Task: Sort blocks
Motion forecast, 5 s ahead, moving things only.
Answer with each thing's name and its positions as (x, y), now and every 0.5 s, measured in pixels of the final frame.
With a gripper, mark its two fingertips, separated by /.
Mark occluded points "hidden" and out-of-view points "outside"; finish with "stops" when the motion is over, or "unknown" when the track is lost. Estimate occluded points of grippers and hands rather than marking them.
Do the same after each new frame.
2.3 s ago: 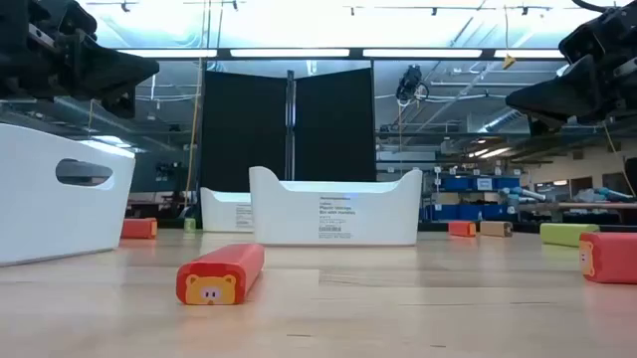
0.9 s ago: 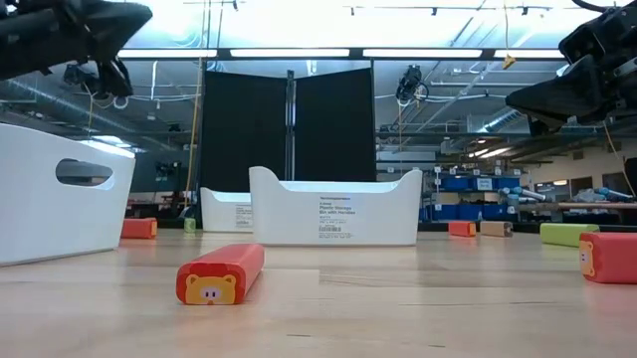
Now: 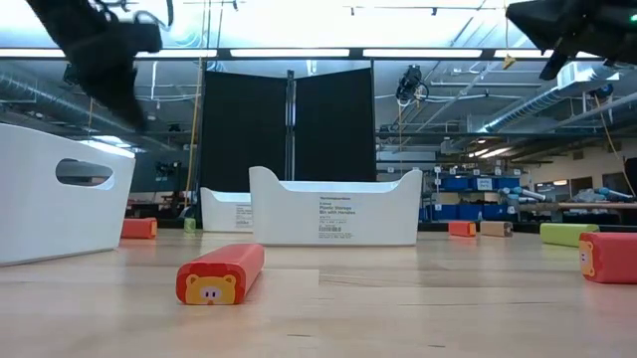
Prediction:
red block: (137, 229) (137, 229) (137, 229) (137, 229) (137, 229) (139, 229) (158, 143) (22, 88) hidden hidden hidden
robot's left gripper: (141, 135)/(142, 135) (143, 171)/(125, 180) (144, 186)/(129, 191) (143, 212)/(127, 218) (137, 233)/(121, 240) (136, 235)/(132, 237) (164, 146)/(160, 144) (19, 108)/(6, 101) (13, 153)/outside (168, 105)/(159, 94) (252, 64)/(264, 53)
robot's right gripper: (505, 10)/(505, 14) (475, 51)/(475, 55) (471, 43)/(471, 47) (472, 42)/(471, 46) (472, 41)/(471, 45) (472, 41)/(471, 45) (472, 39)/(471, 43) (459, 22)/(458, 27) (420, 80)/(424, 86) (508, 154)/(521, 155) (536, 198)/(573, 195)

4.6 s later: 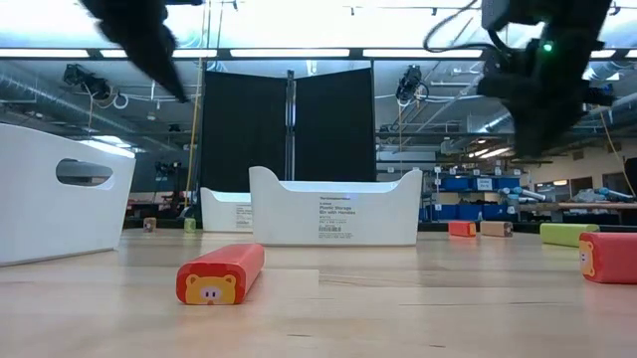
green block: (569, 235) (569, 235) (569, 235) (475, 194) (381, 153) (324, 128) hidden hidden hidden hidden hidden
robot's left gripper: (191, 101)/(188, 92) (250, 47)/(262, 35) (208, 7)/outside (204, 8)/outside (194, 6)/outside outside (198, 0)/outside (166, 92)/(188, 84) (136, 164)/(159, 166) (140, 191)/(169, 193) (132, 216)/(164, 217)
robot's right gripper: (524, 161)/(540, 160) (533, 208)/(573, 206) (556, 253)/(589, 250) (546, 238)/(556, 238) (366, 127)/(371, 132) (288, 139)/(292, 142) (263, 152)/(282, 160) (323, 80)/(340, 92) (383, 58)/(397, 76) stops

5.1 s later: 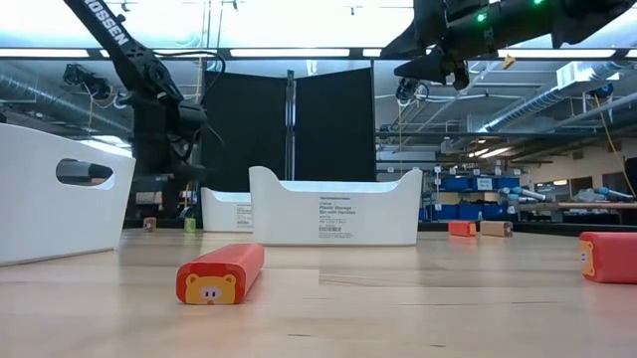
tan block: (149, 225) (149, 225) (149, 225) (149, 225) (150, 225) (155, 225) (158, 201) (236, 127) (316, 126) hidden hidden
robot's left gripper: (132, 217)/(164, 218) (132, 217)/(164, 219) (134, 221)/(160, 223) (134, 231)/(161, 232) (140, 232)/(157, 232) (145, 231)/(152, 232) (151, 203)/(158, 203) (235, 133)/(239, 130) (311, 137)/(315, 132) (306, 134)/(321, 123) (242, 87)/(255, 76)
robot's right gripper: (381, 55)/(395, 71) (381, 55)/(395, 71) (381, 56)/(395, 71) (381, 56)/(395, 72) (381, 56)/(395, 72) (381, 56)/(395, 72) (381, 57)/(395, 72) (382, 61)/(397, 75) (382, 56)/(397, 71) (384, 48)/(399, 64) (386, 86)/(402, 99)

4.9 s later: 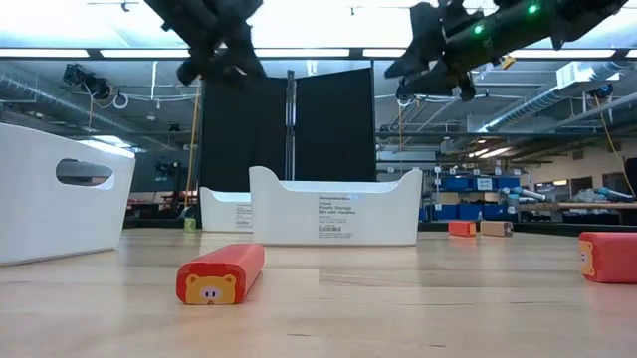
red block: (462, 229) (462, 229) (462, 229) (462, 229) (462, 229) (462, 229) (462, 229) (462, 229) (462, 229) (462, 229) (449, 222)
robot's left gripper: (252, 92)/(266, 82) (215, 96)/(226, 84) (203, 112)/(216, 101) (202, 116)/(216, 106) (206, 112)/(220, 101) stops
robot's right gripper: (386, 77)/(401, 92) (382, 118)/(400, 128) (381, 132)/(400, 140) (369, 118)/(385, 129) (361, 143)/(377, 153) (394, 163)/(413, 166) (427, 189)/(449, 191) (434, 198)/(458, 200) (441, 207)/(466, 208) (447, 232)/(473, 229) (450, 235)/(456, 235)

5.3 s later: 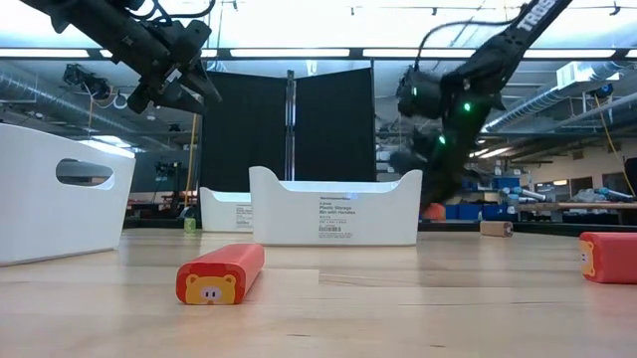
red block: (432, 211) (285, 92) (173, 87) (34, 81) hidden hidden hidden hidden hidden hidden hidden
robot's left gripper: (208, 113)/(221, 102) (210, 102)/(224, 91) (217, 90)/(229, 76) (218, 90)/(230, 76) (206, 110)/(218, 98) (184, 145)/(190, 146) (171, 174)/(163, 179) (170, 181)/(173, 183) (174, 181)/(172, 183) (176, 192)/(174, 193) (178, 199)/(183, 199)
robot's right gripper: (417, 210)/(423, 211) (297, 101)/(301, 106) (158, 71)/(165, 78) (26, 71)/(40, 86) (92, 4)/(120, 38) (301, 59)/(314, 74) (370, 51)/(381, 63) stops

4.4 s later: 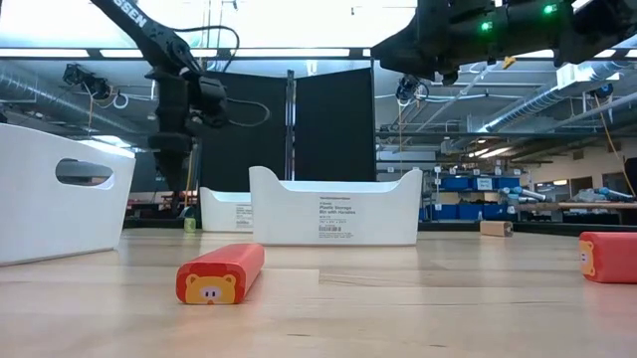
robot's left gripper: (174, 187)/(172, 188) (176, 199)/(179, 200) (174, 200)/(176, 199) (177, 199)/(177, 199) (179, 208)/(182, 208) (186, 206)/(187, 206) (172, 209)/(173, 209) (178, 209)/(173, 210) (184, 215)/(177, 216) stops

